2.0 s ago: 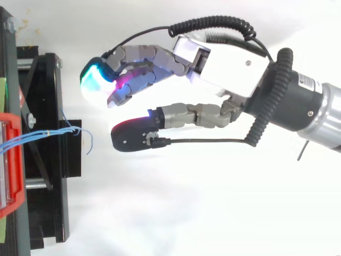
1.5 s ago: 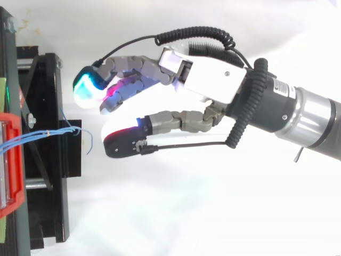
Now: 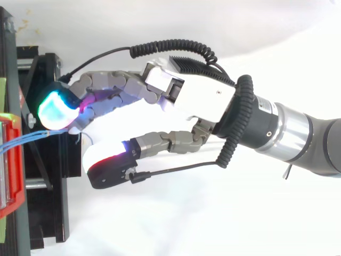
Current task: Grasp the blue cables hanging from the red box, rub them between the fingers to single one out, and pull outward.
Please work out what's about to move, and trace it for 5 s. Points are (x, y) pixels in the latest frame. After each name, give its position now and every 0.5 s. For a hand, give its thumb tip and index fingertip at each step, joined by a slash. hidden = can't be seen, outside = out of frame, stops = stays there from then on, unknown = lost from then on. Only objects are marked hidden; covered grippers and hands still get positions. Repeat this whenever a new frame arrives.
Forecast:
blue cables: (47, 134) (47, 134) (46, 134) (47, 136) (42, 142) (37, 145) (38, 150) (43, 151) (49, 150) (52, 151) (49, 160)
robot hand: (87, 163)/(54, 126) (88, 154)/(59, 118) (74, 156)/(36, 110) (80, 165)/(48, 123) (76, 174)/(49, 140) (70, 183)/(41, 151) (68, 190)/(43, 167) (71, 185)/(53, 168) (74, 177)/(65, 165) (74, 177)/(71, 169) (58, 199)/(57, 185)

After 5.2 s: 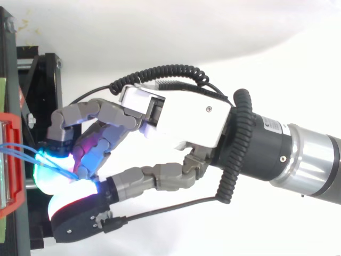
blue cables: (48, 164) (53, 158) (58, 153) (58, 146) (58, 141) (59, 137) (57, 138) (53, 143) (50, 149) (52, 141) (60, 124)
robot hand: (52, 208)/(51, 191) (52, 201)/(50, 186) (51, 194)/(48, 181) (52, 170)/(56, 168) (51, 160)/(58, 161) (44, 147)/(56, 152) (45, 148)/(57, 153) (54, 167)/(57, 163) (62, 186)/(57, 174) (62, 175)/(58, 164) (58, 143)/(58, 141)

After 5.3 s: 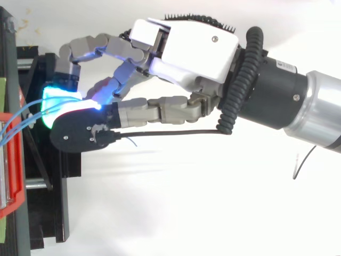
blue cables: (64, 114) (62, 113) (63, 113) (65, 113) (66, 110) (64, 105) (63, 99) (63, 95) (66, 96) (65, 106) (64, 98)
robot hand: (55, 124)/(59, 127) (48, 114)/(54, 124) (50, 117)/(60, 125) (48, 109)/(65, 125) (51, 97)/(71, 118) (64, 103)/(75, 105) (77, 109)/(80, 92) (63, 71)/(79, 78) (61, 66)/(81, 77) (85, 94)/(79, 78) (51, 32)/(80, 77)

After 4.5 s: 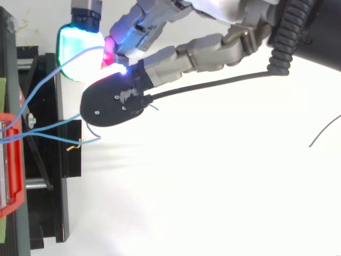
blue cables: (65, 106) (64, 98) (64, 101) (64, 104) (64, 106) (67, 110) (69, 118) (70, 122) (77, 97) (83, 101) (80, 109)
robot hand: (85, 94)/(79, 78) (51, 32)/(80, 77) (56, 55)/(84, 77) (61, 71)/(86, 89) (62, 80)/(86, 94) (64, 84)/(89, 96) (83, 111)/(100, 114) (96, 124)/(109, 122) (136, 51)/(152, 48) (133, 66)/(145, 66) (128, 92)/(135, 93)

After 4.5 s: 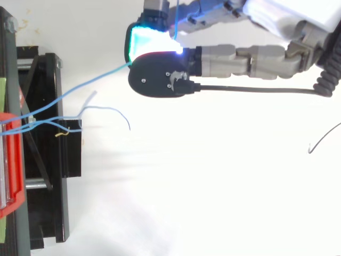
blue cables: (83, 101) (80, 109) (77, 117) stops
robot hand: (133, 66)/(145, 66) (128, 92)/(135, 93) (124, 118)/(125, 119) (123, 121)/(125, 121) stops

